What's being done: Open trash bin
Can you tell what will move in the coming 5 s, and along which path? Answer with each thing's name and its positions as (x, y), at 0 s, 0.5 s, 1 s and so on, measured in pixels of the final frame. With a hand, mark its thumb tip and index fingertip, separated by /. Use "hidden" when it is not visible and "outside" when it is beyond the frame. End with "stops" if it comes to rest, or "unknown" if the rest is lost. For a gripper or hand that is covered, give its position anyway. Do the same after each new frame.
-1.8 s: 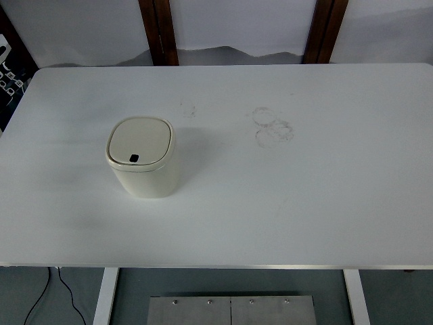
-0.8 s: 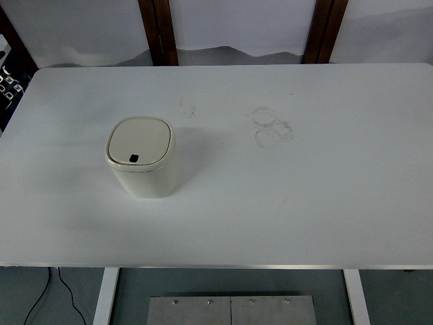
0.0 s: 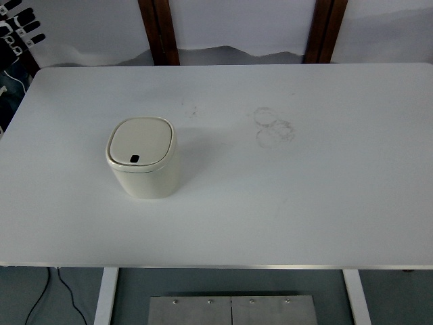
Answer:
black and white robot hand: (33, 12)/(22, 1) (94, 39)/(84, 6) (111, 96)/(119, 49) (118, 137)/(150, 85) (100, 159)/(145, 111) (103, 174)/(147, 130) (103, 181)/(144, 138) (106, 182)/(146, 140) (114, 181)/(152, 140) (120, 181)/(158, 141) (120, 182)/(158, 142)

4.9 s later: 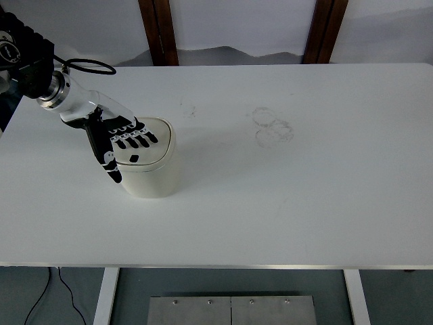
cream trash bin lid: (139, 141) (139, 141) (137, 119) (137, 107) stops
black and white robot hand: (120, 182)/(158, 142) (120, 182)/(157, 142) (128, 159)/(167, 116) (131, 104)/(162, 59) (131, 47)/(152, 2) outside outside outside outside (22, 34)/(11, 24) (31, 52)/(18, 37)

